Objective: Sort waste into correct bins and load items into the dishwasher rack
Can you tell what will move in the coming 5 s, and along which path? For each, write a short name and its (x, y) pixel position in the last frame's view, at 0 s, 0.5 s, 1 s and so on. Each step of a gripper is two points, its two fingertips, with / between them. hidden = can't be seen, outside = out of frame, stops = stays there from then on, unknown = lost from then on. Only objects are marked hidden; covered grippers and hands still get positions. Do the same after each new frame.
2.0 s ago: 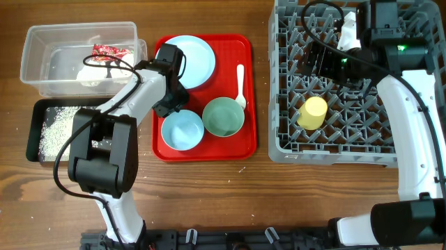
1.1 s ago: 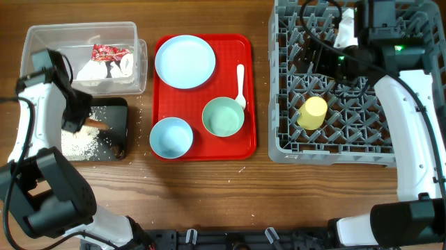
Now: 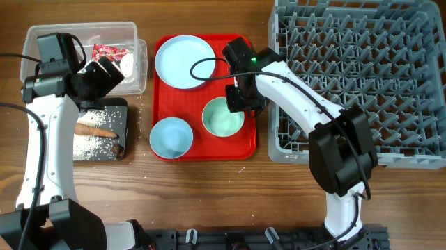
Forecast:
green bowl: (223, 117) (243, 88) (275, 50) hidden (313, 8) (302, 7) (296, 9) stops
light blue bowl: (171, 138) (171, 138) (171, 138) (171, 138) (171, 138) (171, 138) (171, 138) (172, 137) (172, 135) (223, 106) (301, 63)
robot's right gripper: (234, 109)/(246, 108) (243, 110)/(243, 110) (343, 4)/(343, 4) outside outside (305, 10)/(324, 8) (262, 9)/(289, 1) (198, 65)/(218, 71) (191, 134)/(192, 133) (334, 63)/(334, 63) (319, 44)/(319, 44)

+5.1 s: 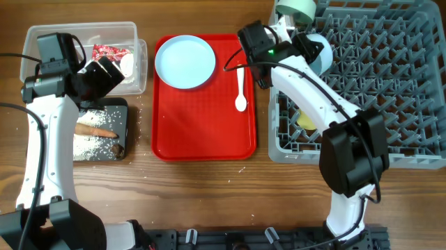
light blue bowl: (316, 54) (296, 83) (292, 88) stops
light blue plate: (185, 62) (185, 62) (185, 62) (182, 76) (258, 27) (321, 33) (354, 48) stops
robot's right gripper: (321, 46)/(321, 46) (277, 83)/(294, 65) (197, 46)/(219, 38) (207, 78)/(211, 79) (269, 41)/(269, 41) (407, 7)/(407, 7) (355, 33)/(393, 21) (218, 60)/(243, 61) (234, 86)/(244, 88) (236, 91)/(238, 92) (280, 55)/(283, 56)

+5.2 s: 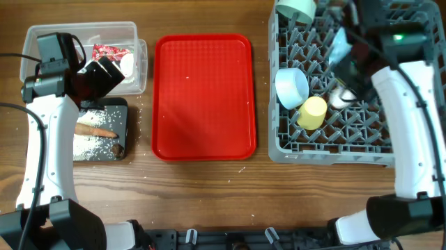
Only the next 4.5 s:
robot's left gripper: (91, 98)/(118, 75) (91, 98)/(118, 75) (91, 98)/(118, 75) (91, 98)/(118, 75) (91, 98)/(118, 75) (85, 80)/(116, 60) (106, 132)/(140, 126) (107, 135)/(141, 130) stops
robot's right gripper: (354, 84)/(356, 86) (355, 109)/(365, 127) (360, 136)/(401, 154) (332, 120)/(371, 121) (323, 126)/(358, 126) stops

